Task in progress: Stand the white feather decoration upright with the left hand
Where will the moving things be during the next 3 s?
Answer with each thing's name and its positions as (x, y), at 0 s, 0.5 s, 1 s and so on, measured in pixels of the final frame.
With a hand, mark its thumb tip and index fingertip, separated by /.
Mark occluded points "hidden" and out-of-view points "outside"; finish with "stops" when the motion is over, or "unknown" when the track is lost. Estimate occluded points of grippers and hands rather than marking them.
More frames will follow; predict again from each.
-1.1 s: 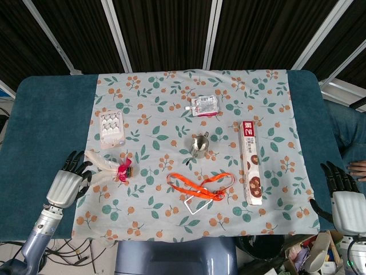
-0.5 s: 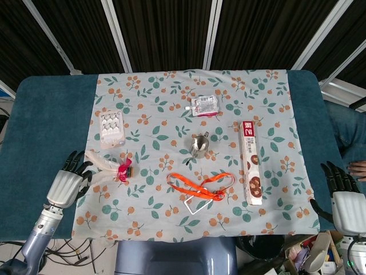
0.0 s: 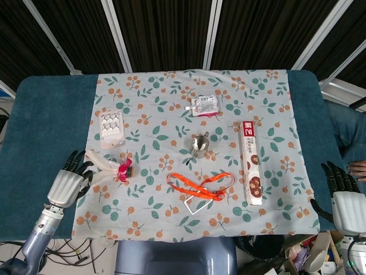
white feather shuttlecock with pink base: (111, 168) (112, 166) (119, 162) (129, 163) (132, 168) stops
left robot hand: (90, 183)/(91, 172) (91, 180)/(94, 170) (103, 174)/(109, 163) (120, 174)/(130, 160) (123, 177)/(142, 150) (103, 174)/(118, 143) (43, 185)/(42, 146)

